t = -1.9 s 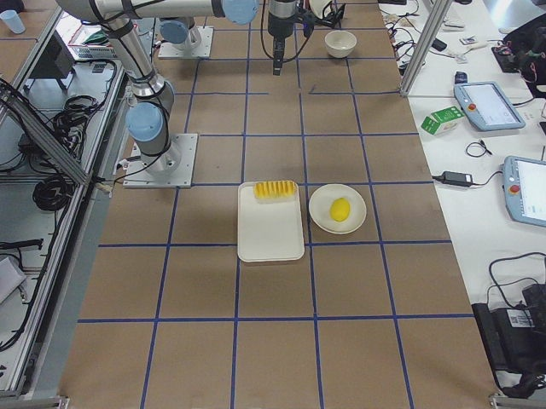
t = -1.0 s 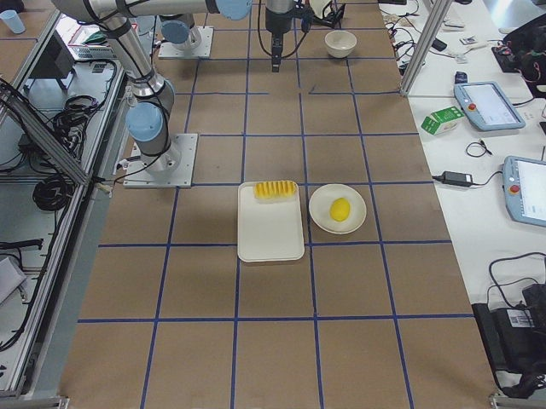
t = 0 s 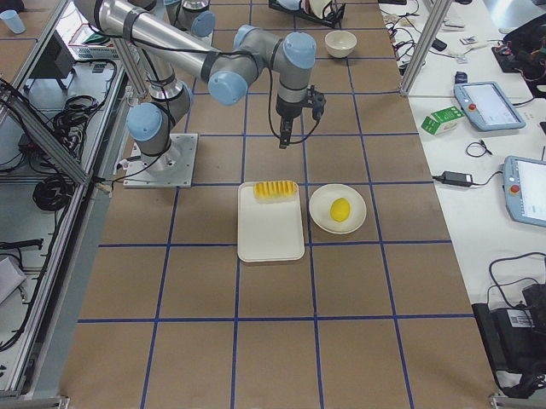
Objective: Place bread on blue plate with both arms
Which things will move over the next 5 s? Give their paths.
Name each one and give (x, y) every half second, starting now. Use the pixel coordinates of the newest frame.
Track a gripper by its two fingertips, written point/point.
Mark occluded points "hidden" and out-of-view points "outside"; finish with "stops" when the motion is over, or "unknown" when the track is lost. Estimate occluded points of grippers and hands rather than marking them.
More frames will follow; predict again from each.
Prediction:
yellow ridged bread: (275, 189) (275, 189) (275, 189) (275, 189) (275, 189) (275, 189) (275, 187) (278, 182) (283, 161) (289, 138) (293, 116)
blue plate: (289, 1) (289, 1) (289, 1) (289, 1) (289, 1) (288, 0) (285, 0) hidden hidden hidden (288, 77)
robot's left gripper: outside outside outside outside outside outside outside outside outside (286, 34)/(286, 34) (282, 61)/(282, 61)
robot's right gripper: (284, 127)/(283, 148) (280, 158)/(280, 179) (279, 171)/(280, 192) (277, 175)/(279, 196) (276, 177)/(278, 197) (275, 183)/(276, 194) (276, 186)/(276, 190) (281, 182)/(281, 185) (286, 166)/(286, 168) (294, 139)/(294, 141) (296, 114)/(296, 116)

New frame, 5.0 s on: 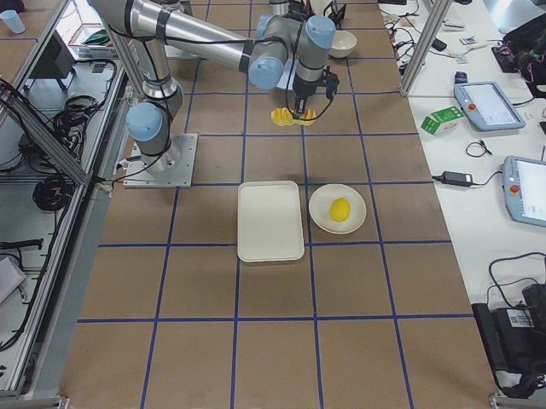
yellow ridged bread: (293, 117) (291, 99) (288, 84) (286, 80) (284, 84) stops
blue plate: (288, 77) (288, 83) (288, 88) stops
robot's left gripper: (282, 60)/(282, 60) (285, 66)/(286, 68) (300, 31)/(305, 37) outside outside stops
robot's right gripper: (296, 116)/(296, 118) (293, 98)/(293, 100) (290, 82)/(290, 84) (286, 77)/(287, 79) (285, 84)/(285, 87) (287, 78)/(288, 90) (292, 69)/(293, 84) (285, 70)/(286, 85) (277, 63)/(277, 80) (274, 56)/(274, 74) (275, 61)/(274, 78)

